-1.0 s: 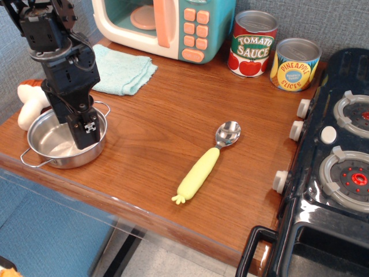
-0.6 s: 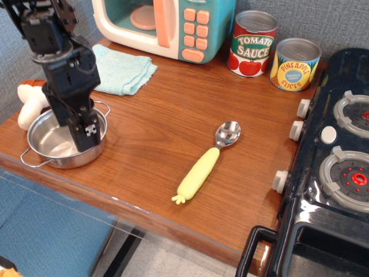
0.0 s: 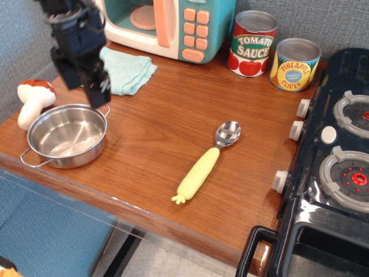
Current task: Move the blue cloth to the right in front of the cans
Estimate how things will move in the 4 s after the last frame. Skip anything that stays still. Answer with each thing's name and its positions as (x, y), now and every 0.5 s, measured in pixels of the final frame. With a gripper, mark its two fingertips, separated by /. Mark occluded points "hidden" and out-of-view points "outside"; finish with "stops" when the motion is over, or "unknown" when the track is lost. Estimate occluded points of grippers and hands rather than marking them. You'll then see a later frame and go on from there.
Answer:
light blue cloth: (112, 72) (112, 72) (112, 72) (115, 73) (131, 78) (183, 91) (204, 98) (210, 101) (212, 101)
black robot gripper: (73, 87)/(99, 106) (80, 73)/(107, 88) (86, 58)/(115, 70) (90, 69)/(117, 80) (105, 74)/(134, 86) (156, 87)/(186, 99) (176, 93)/(206, 106) (185, 69)/(218, 81) (167, 46)/(204, 59)

